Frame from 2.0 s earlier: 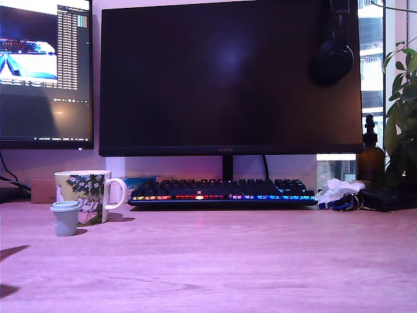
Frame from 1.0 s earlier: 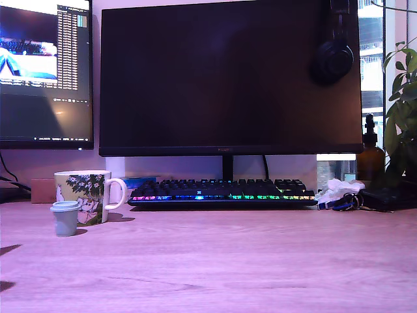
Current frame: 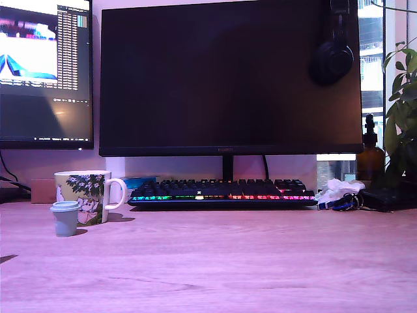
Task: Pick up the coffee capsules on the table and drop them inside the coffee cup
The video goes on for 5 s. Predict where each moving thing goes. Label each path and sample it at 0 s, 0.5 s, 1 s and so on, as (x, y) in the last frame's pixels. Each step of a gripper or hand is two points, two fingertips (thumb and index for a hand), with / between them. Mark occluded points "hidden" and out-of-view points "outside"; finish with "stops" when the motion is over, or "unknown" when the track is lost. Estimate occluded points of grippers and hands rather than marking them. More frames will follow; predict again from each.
blue coffee capsule: (66, 218) (66, 218) (66, 218) (66, 218) (66, 218) (66, 218) (66, 218) (66, 218) (66, 218) (66, 218) (67, 210)
gripper: outside outside outside outside outside/(0, 153) outside/(19, 176) (1, 214)/(32, 211) (23, 221)/(52, 220) (46, 230)/(73, 230) (63, 230)/(86, 230) (70, 230)/(82, 230)

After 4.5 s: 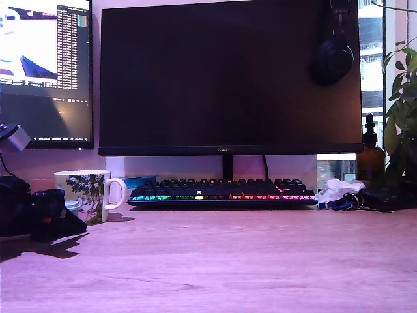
blue coffee capsule: (66, 218) (67, 210) (68, 202) (67, 178) (66, 144) (74, 121) (77, 137) (74, 149) hidden hidden hidden
pale pink coffee capsule: hidden hidden hidden hidden hidden hidden hidden hidden (282, 258) (212, 236) (184, 224)
human hand: outside outside outside outside outside outside outside outside (314, 251)/(259, 238) (235, 223)/(198, 211) outside
gripper: (63, 230)/(86, 230) (70, 230)/(82, 230) (75, 230)/(86, 229) (66, 181)/(77, 178) (58, 175)/(70, 171) (74, 124)/(86, 120) (78, 160)/(91, 157) (74, 165)/(87, 162) (70, 168)/(86, 165) (77, 157)/(105, 148) (89, 161)/(94, 159)

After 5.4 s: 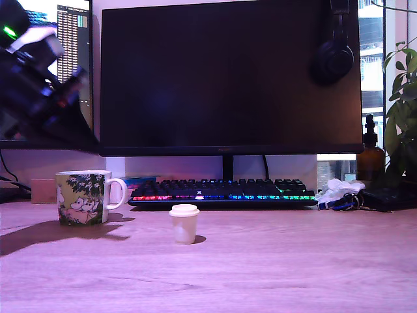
gripper: (100, 153)/(101, 153) (94, 106)/(94, 106) (93, 124)/(93, 124) (91, 153)/(91, 153) (92, 182)/(93, 181) (108, 181)/(108, 181) (104, 206)/(109, 207) (105, 224)/(123, 229) (112, 226)/(130, 232) (139, 225)/(156, 231) (152, 226)/(167, 232)

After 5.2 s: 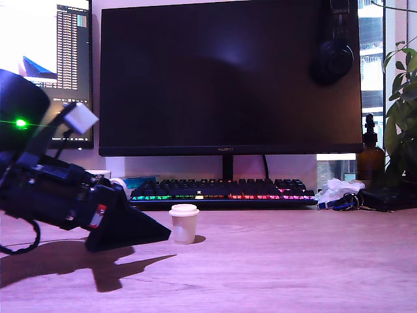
pale pink coffee capsule: (184, 224) (184, 224) (186, 224) (186, 224) (187, 224) (180, 207) (144, 163) (101, 144) (72, 149) (71, 146) (75, 146)
gripper: (156, 227)/(170, 234) (170, 218)/(184, 224) (194, 205)/(207, 211) (199, 227)/(212, 233) (199, 231)/(207, 234) (197, 232)/(205, 234) (156, 167)/(164, 164) (96, 157)/(107, 154) (76, 162)/(90, 159) (71, 162)/(85, 160) (80, 145)/(93, 143)

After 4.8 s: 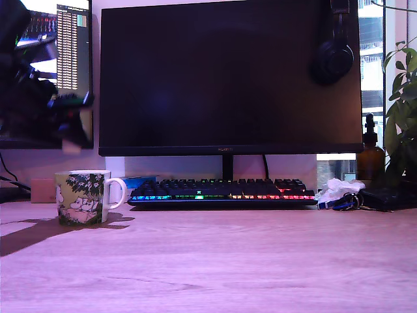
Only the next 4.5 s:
pale pink coffee capsule: (73, 139) (77, 156) (76, 157) (76, 158) hidden hidden hidden hidden hidden hidden
gripper: (76, 148)/(89, 146) (80, 169)/(93, 167) (79, 170)/(93, 168) (75, 173)/(99, 169) (82, 176)/(101, 171) (88, 124)/(88, 124) (62, 105)/(62, 105) (31, 99)/(31, 98) outside outside

